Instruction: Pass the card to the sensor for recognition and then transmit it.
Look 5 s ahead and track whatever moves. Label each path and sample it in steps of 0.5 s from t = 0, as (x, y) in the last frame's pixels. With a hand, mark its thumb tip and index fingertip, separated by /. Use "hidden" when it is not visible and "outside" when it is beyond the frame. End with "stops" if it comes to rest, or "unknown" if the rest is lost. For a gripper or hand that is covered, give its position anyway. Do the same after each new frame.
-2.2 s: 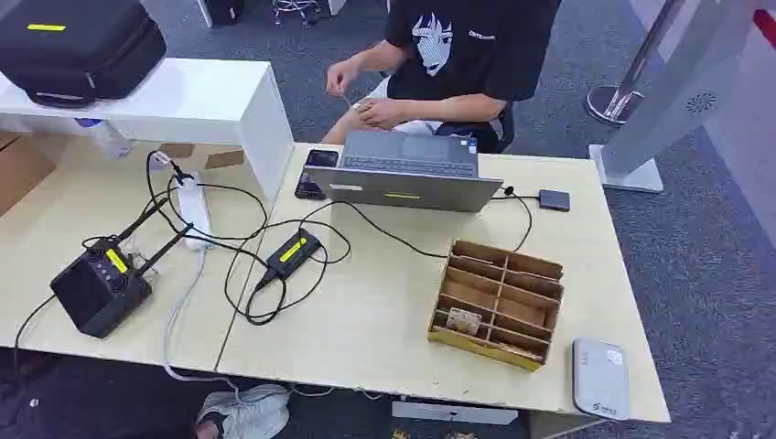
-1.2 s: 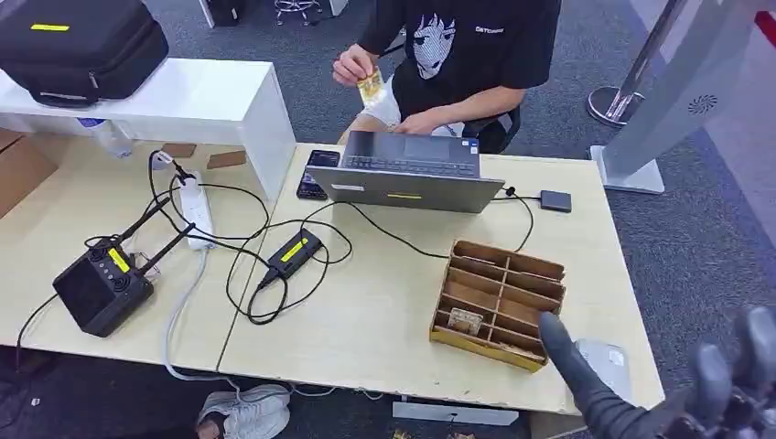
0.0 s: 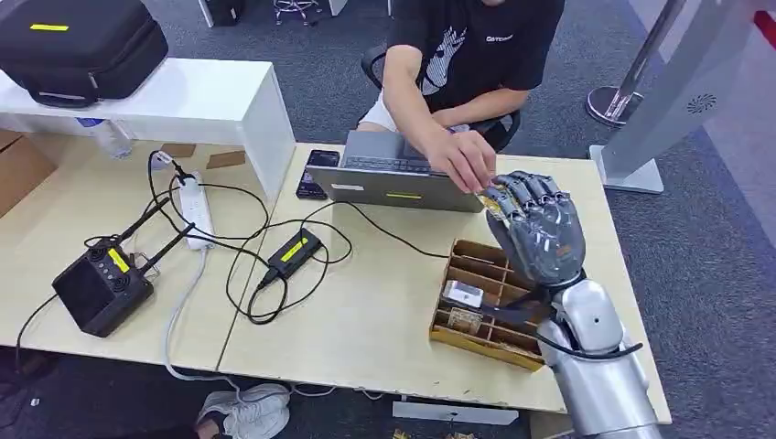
yellow printed card: (496, 200) (489, 206) (516, 201) (506, 239) (512, 254) (526, 261) (544, 282) (570, 322) (596, 362) (604, 380) (632, 352)
five-fingered robot hand: (491, 215)/(484, 192) (495, 216)/(490, 205) (514, 236)/(526, 208) (521, 271)/(535, 206) (524, 277)/(534, 222) (528, 275)/(531, 244) (540, 290)/(542, 273) (566, 331)/(572, 312) (592, 372)/(603, 352) (599, 388)/(618, 369) (625, 355)/(648, 345)
human hand on the left: (489, 178)/(485, 189) (478, 187)/(483, 196) (492, 179)/(493, 189) (490, 205)/(489, 219) (444, 165)/(438, 179) (389, 105)/(376, 119) (358, 72)/(343, 85) (363, 78)/(351, 90) (369, 84)/(359, 94) (374, 89)/(366, 99) (369, 90)/(361, 101)
human hand on the right: (434, 115)/(430, 125) (441, 116)/(436, 126) (441, 117)/(436, 127) (442, 117)/(436, 126) (435, 118)/(431, 129) (425, 119)/(425, 132) (434, 114)/(436, 127) (470, 100)/(475, 111) (506, 86)/(514, 95) (523, 76)/(532, 84) (517, 76)/(525, 83)

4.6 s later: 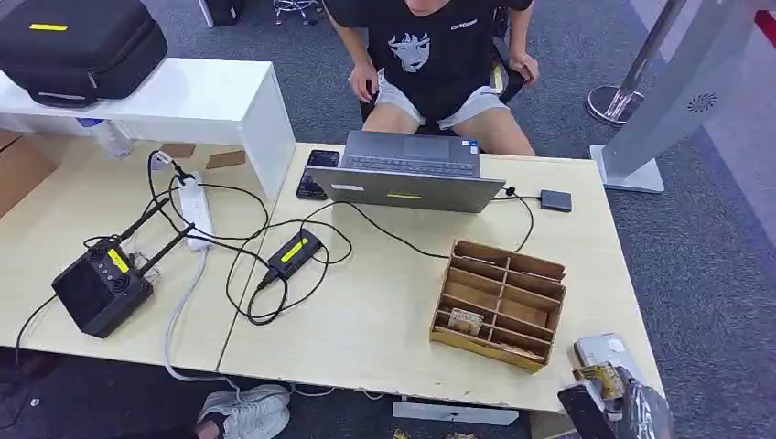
yellow printed card: (603, 381) (639, 344) (533, 236) (508, 184) (482, 132) (478, 106) (507, 118) (525, 123) (526, 112) (525, 94) (529, 89)
five-fingered robot hand: (598, 388)/(620, 370) (632, 347)/(655, 338) (529, 243)/(549, 224) (485, 241)/(509, 195) (442, 240)/(469, 166) (429, 267)/(463, 180) (463, 337)/(508, 259) (491, 378)/(537, 307) (509, 375)/(541, 310) (520, 372)/(541, 324) (528, 360)/(531, 348)
human hand on the left: (375, 90)/(367, 99) (367, 90)/(359, 102) (358, 97)/(341, 107) (396, 97)/(384, 107) (434, 98)/(427, 107) (450, 101)/(444, 110) (431, 108)/(424, 119) (407, 120)/(398, 131) (373, 131)/(363, 137) (342, 98)/(333, 105) (354, 78)/(344, 86)
human hand on the right: (524, 75)/(532, 82) (515, 76)/(524, 84) (520, 89)/(530, 99) (507, 92)/(509, 103) (494, 95)/(488, 107) (493, 102)/(483, 114) (508, 114)/(502, 127) (519, 118)/(512, 130) (522, 108)/(513, 115) (524, 88)/(531, 94) (528, 85)/(537, 82)

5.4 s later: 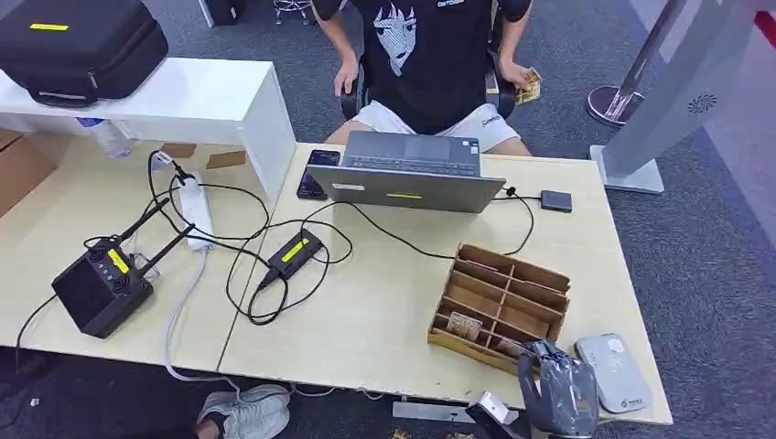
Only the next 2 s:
yellow printed card: (527, 85) (496, 86) (472, 101) (479, 105) (489, 99)
yellow printed card: (518, 350) (526, 326) (494, 274) (466, 222) (461, 181)
five-fingered robot hand: (525, 358)/(525, 346) (538, 336)/(540, 322) (513, 276)/(506, 262) (487, 215)/(475, 202) (481, 169)/(470, 159)
human hand on the left: (349, 91)/(338, 96) (379, 91)/(370, 103) (408, 99)/(403, 113) (435, 126)/(425, 145) (468, 163)/(447, 192)
human hand on the right: (525, 82)/(533, 80) (494, 81)/(493, 89) (470, 94)/(464, 110) (475, 99)/(470, 117) (481, 95)/(477, 113)

